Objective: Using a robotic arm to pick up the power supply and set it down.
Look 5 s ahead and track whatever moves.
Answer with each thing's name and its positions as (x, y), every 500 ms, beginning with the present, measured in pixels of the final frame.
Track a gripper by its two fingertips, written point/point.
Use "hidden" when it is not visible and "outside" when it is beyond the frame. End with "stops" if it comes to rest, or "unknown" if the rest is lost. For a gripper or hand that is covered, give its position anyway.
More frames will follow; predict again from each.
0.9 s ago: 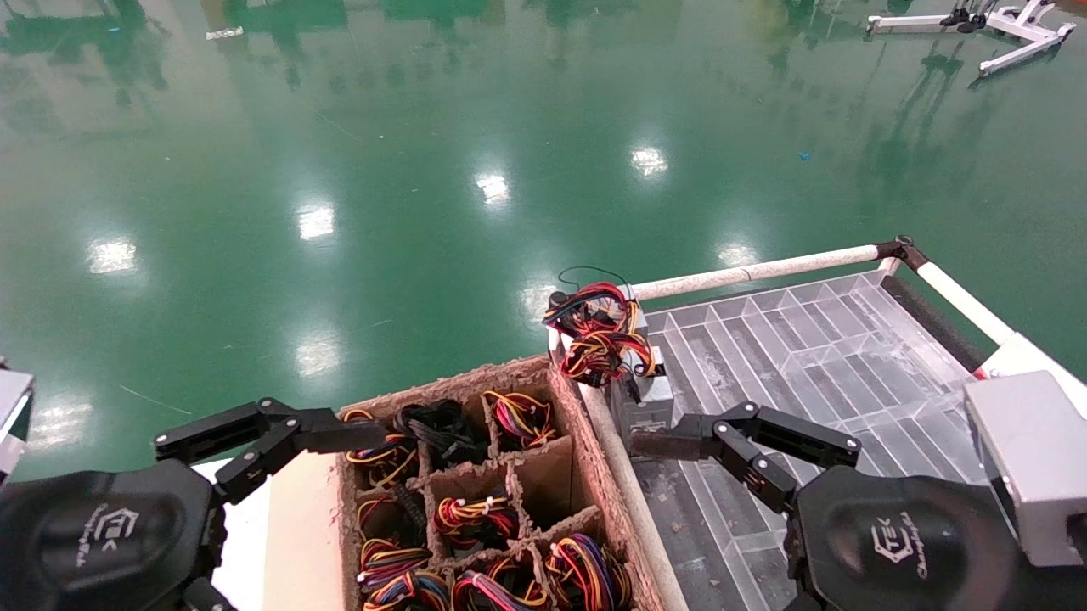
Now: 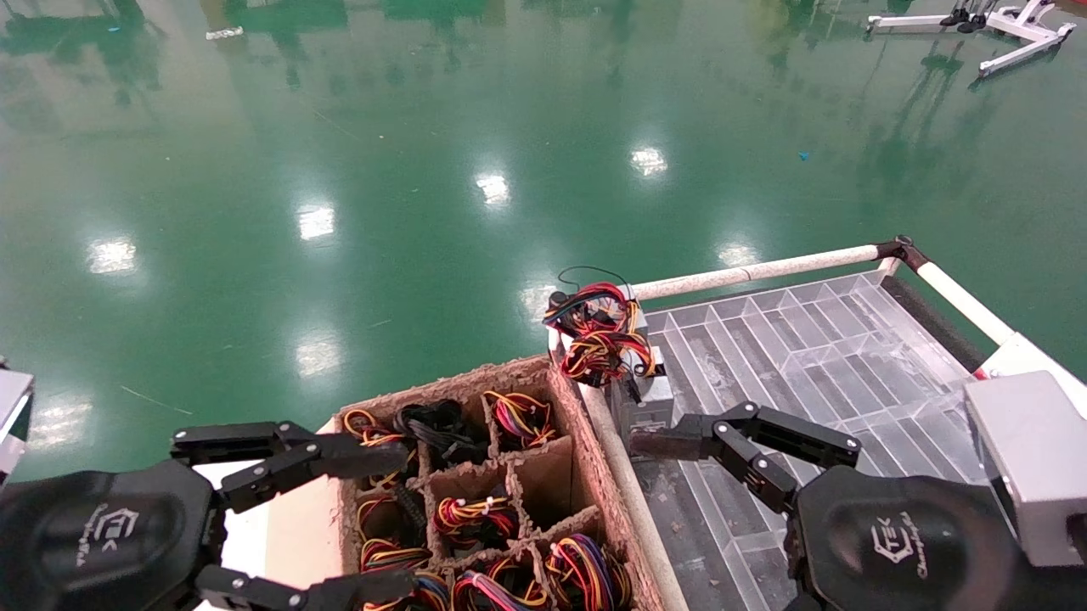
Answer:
grey power supply with coloured cables: (581, 592) (581, 592) (581, 592) (581, 592) (580, 594) (582, 574) (601, 481) (654, 387) (660, 415) (678, 423) (712, 403)
left gripper: (409, 457)/(416, 584) (420, 489)/(423, 539) (425, 504)/(426, 522) (425, 501)/(426, 521) (416, 476)/(422, 551) (403, 450)/(400, 596) (390, 436)/(360, 609) stops
right gripper: (628, 443)/(659, 609) (626, 489)/(642, 609) (607, 513)/(593, 609) (584, 531)/(566, 602) (571, 552)/(562, 581) (571, 519)/(566, 537) (595, 368)/(591, 386) (661, 271)/(656, 287) (671, 309)/(667, 323) (686, 327)/(683, 339) (707, 312)/(704, 325)

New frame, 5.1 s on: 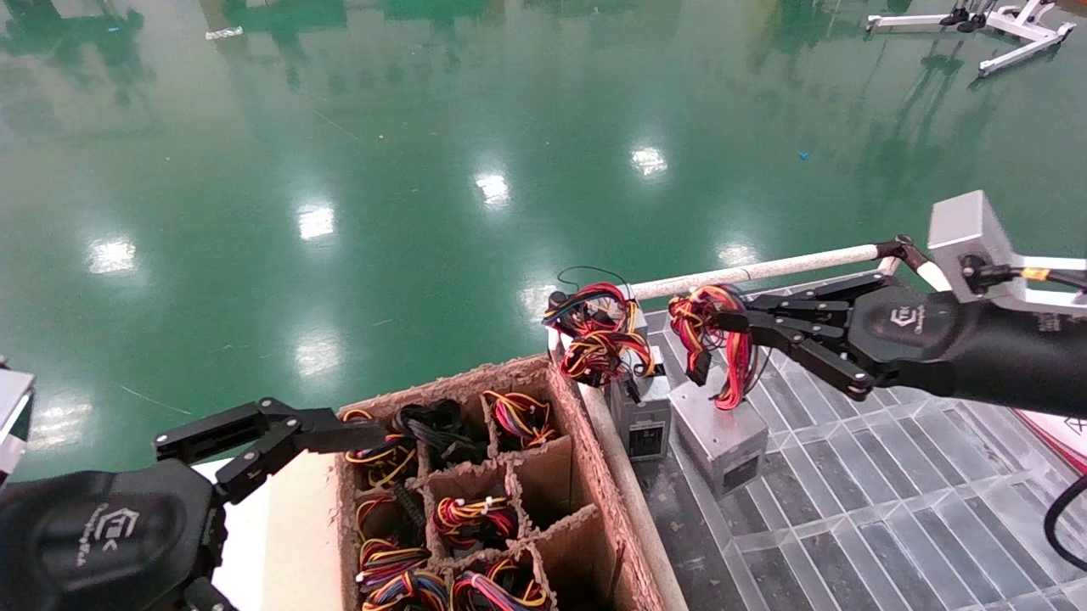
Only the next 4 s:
grey power supply with coloured cables: (718, 399) (662, 421) (672, 438) (688, 453) (689, 453) (686, 455) stops
right gripper: (712, 309)/(708, 322) (671, 328)/(668, 338) (681, 348)/(678, 358) (698, 367)/(695, 377) (703, 358)/(691, 378) (719, 342)/(693, 383) (727, 327)/(694, 395) (709, 334)/(678, 424) (691, 341)/(662, 453)

